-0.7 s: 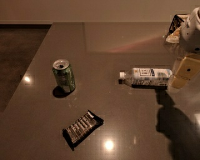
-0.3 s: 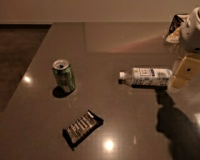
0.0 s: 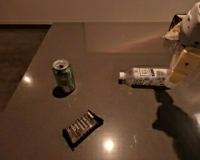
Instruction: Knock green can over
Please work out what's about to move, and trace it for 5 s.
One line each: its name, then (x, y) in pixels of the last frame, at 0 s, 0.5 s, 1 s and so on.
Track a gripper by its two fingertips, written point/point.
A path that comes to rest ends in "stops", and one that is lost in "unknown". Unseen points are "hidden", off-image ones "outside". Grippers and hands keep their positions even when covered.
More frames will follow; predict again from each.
green can: (64, 76) (64, 76) (64, 76) (64, 76) (64, 76) (64, 76) (64, 76) (64, 76) (63, 78) (66, 78) (77, 76)
robot gripper: (169, 85)/(165, 37) (147, 72)/(150, 30) (124, 69)/(131, 31) (100, 72)/(111, 36) (81, 77)/(92, 41) (69, 80)/(80, 43) (61, 84)/(72, 47) (57, 88)/(67, 50) (54, 86)/(61, 58) (57, 82)/(61, 66) (68, 81)/(72, 65)

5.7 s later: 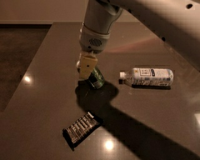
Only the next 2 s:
green can: (91, 74) (93, 74) (95, 74) (96, 73) (95, 73)
robot gripper: (83, 78)/(86, 65) (86, 79)/(88, 65) (89, 81)/(90, 66) (90, 82)/(91, 66) (89, 84)/(90, 64)

